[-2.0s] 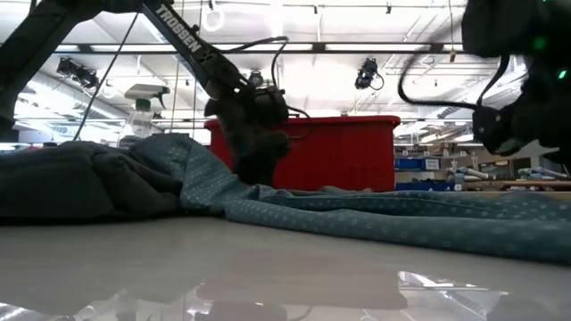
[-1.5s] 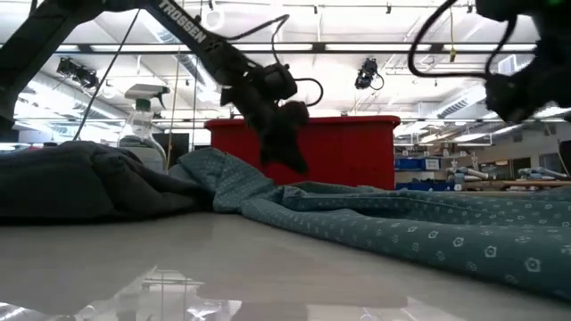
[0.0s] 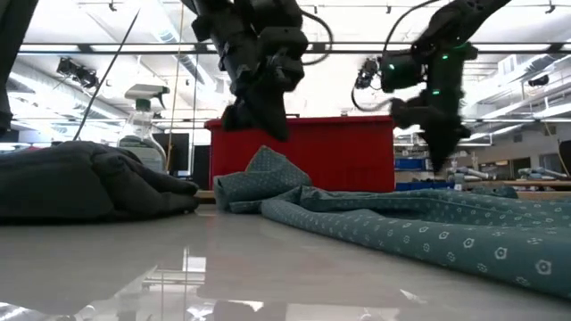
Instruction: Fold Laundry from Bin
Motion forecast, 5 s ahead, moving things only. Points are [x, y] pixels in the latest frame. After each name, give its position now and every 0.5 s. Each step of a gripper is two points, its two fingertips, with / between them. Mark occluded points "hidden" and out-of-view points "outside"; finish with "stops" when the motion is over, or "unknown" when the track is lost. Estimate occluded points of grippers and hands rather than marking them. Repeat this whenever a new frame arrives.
teal floral patterned garment: [418, 219] [425, 221] [432, 222] [433, 222] [434, 224] [438, 230] [439, 230] stops
robot's left gripper: [283, 141]/[285, 139] [259, 174]/[261, 173] [257, 170]/[259, 168] [249, 199]/[263, 189] [279, 182]/[279, 181] [282, 160]/[285, 159] [270, 150]/[277, 148] [297, 103]/[306, 94] [340, 103]/[357, 73] [397, 126]/[424, 75] [377, 217]/[397, 196]
robot's right gripper: [433, 175]/[433, 175] [422, 211]/[422, 211] [409, 183]/[409, 183] [399, 174]/[399, 175] [411, 203]/[412, 203] [428, 194]/[428, 194] [433, 180]/[433, 180] [487, 177]/[487, 177] [557, 171]/[557, 171] outside outside

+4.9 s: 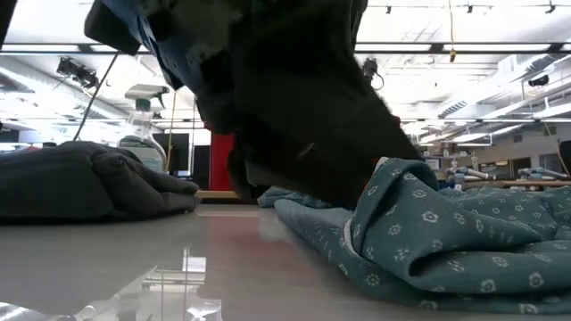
teal floral patterned garment: [439, 230] [455, 234] [459, 232] [459, 202] [459, 194] [459, 196] [459, 198] [449, 225] [446, 232] stops
robot's left gripper: [390, 204]/[415, 176] [333, 190]/[333, 186] [413, 173]/[447, 124] [439, 240]/[460, 215] [480, 166]/[489, 155] [486, 159]/[487, 157] [483, 156]/[483, 156] outside [313, 72]/[316, 64] [306, 140]/[315, 128] [297, 160]/[303, 150]
robot's right gripper: outside outside outside outside outside outside/[560, 204] outside outside outside [420, 130]/[433, 140] [352, 156]/[364, 168]

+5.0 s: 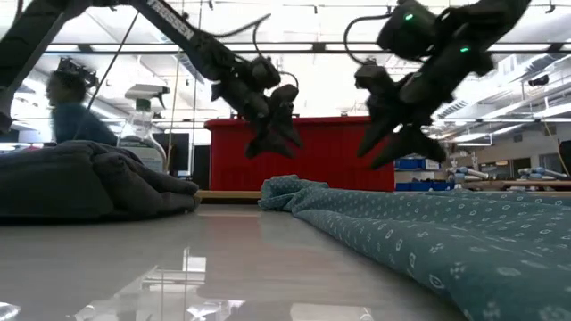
robot's left gripper: [297, 157]/[304, 148] [293, 181]/[298, 173] [307, 183]/[309, 179] [316, 172]/[316, 172] [315, 175]/[318, 171] [317, 177]/[317, 177] [340, 123]/[340, 123] [353, 147]/[354, 146] [291, 144]/[293, 141] [285, 190]/[285, 190] [276, 185]/[276, 185]
robot's right gripper: [356, 156]/[368, 168] [336, 161]/[350, 173] [346, 162]/[359, 173] [337, 185]/[350, 194] [335, 193]/[342, 199] [339, 196]/[339, 196] [365, 173]/[366, 174] [385, 193]/[390, 195] [372, 160]/[380, 165] [344, 208]/[345, 209] [343, 185]/[345, 186]

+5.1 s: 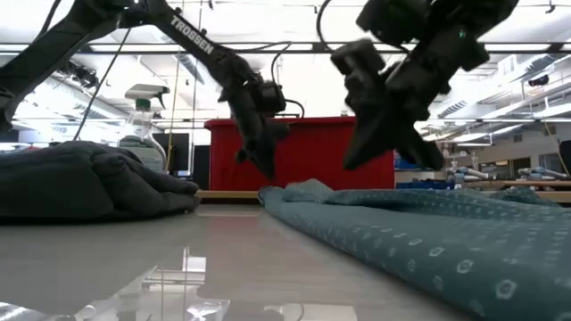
robot's left gripper: [274, 179]/[274, 179] [286, 174]/[287, 174] [297, 178]/[307, 171] [295, 195]/[305, 190] [305, 188]/[305, 188] [307, 181]/[308, 180] [313, 141]/[313, 141] [368, 98]/[368, 97] [364, 107]/[364, 107] [361, 110]/[361, 110] [354, 119]/[354, 119]
robot's right gripper: [346, 163]/[347, 164] [435, 179]/[436, 180] [374, 143]/[385, 151] [354, 164]/[366, 173] [336, 179]/[344, 184] [330, 192]/[333, 195] [339, 163]/[339, 163] [363, 151]/[363, 151] [389, 157]/[389, 157] [409, 159]/[409, 159] [397, 159]/[397, 159]

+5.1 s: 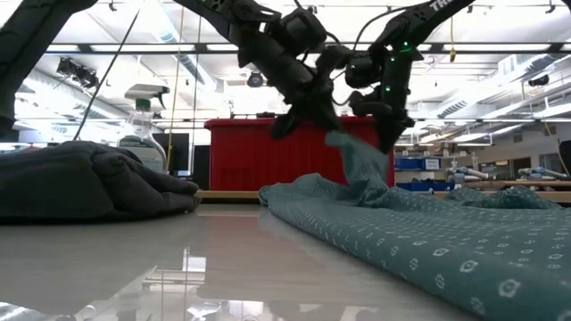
robot's left gripper: [343, 133]/[343, 132] [320, 166]/[320, 165] [318, 177]/[319, 177] [295, 185]/[303, 181] [298, 142]/[310, 133] [276, 198]/[286, 193] [266, 199]/[275, 193] [300, 166]/[307, 158] [310, 188]/[317, 182] [291, 164]/[296, 156] [270, 182]/[275, 179]
robot's right gripper: [384, 158]/[384, 158] [326, 163]/[326, 163] [299, 176]/[300, 176] [303, 174]/[308, 177] [339, 142]/[352, 150] [361, 133]/[378, 148] [368, 133]/[389, 151] [335, 180]/[355, 192] [354, 193]/[377, 202] [334, 147]/[357, 166] [317, 178]/[344, 197]

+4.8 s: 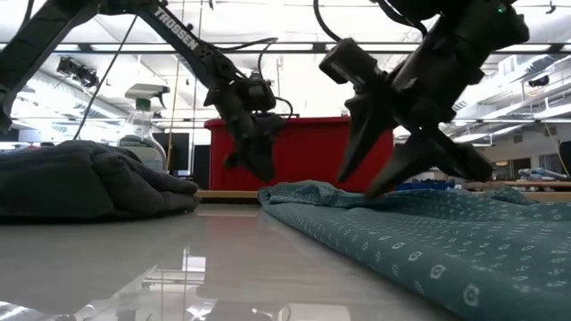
teal floral patterned garment: [435, 238] [428, 238] [420, 237] [405, 243] [407, 243] [407, 241] [408, 237] [403, 232] [404, 232] [406, 233] [409, 233]
robot's left gripper: [268, 182]/[274, 178] [259, 199]/[264, 198] [219, 211]/[225, 211] [188, 169]/[191, 168] [279, 142]/[283, 137] [277, 197]/[284, 195] [218, 207]/[224, 206] [245, 171]/[249, 170] [273, 162]/[278, 160] [289, 159]/[293, 157] [310, 161]/[316, 157]
robot's right gripper: [338, 180]/[364, 198] [308, 159]/[340, 177] [353, 147]/[388, 162] [407, 228]/[455, 247] [536, 123]/outside outside outside [551, 167]/[569, 165] outside outside outside

